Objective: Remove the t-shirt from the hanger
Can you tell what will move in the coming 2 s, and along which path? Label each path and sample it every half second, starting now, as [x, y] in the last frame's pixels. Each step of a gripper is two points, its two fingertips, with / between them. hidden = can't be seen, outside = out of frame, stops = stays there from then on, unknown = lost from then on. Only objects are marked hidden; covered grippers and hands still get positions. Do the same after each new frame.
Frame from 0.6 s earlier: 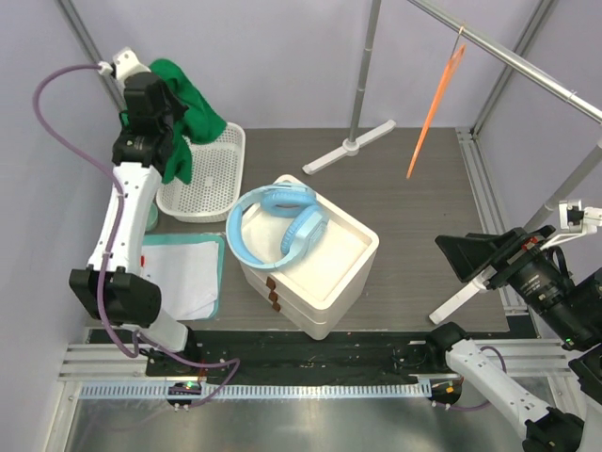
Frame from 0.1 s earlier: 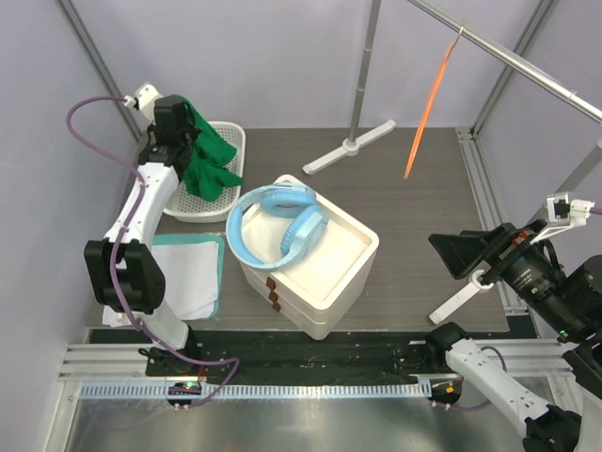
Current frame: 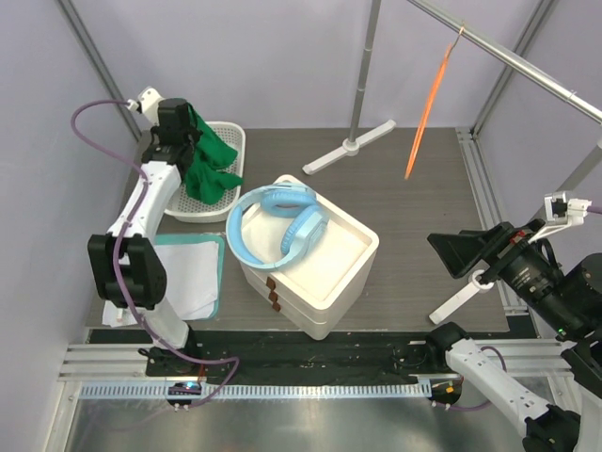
green t-shirt: [205, 158] [204, 167] [204, 176] [203, 183] [203, 183]
robot's left gripper: [187, 132]/[188, 131] [191, 157]/[192, 156] [184, 169]/[205, 146] [206, 193]/[232, 173] [171, 219]/[194, 207]
robot's right gripper: [430, 230]/[458, 229] [426, 231]/[454, 229] [414, 233]/[443, 233] [411, 231]/[440, 239] [411, 240]/[439, 256]

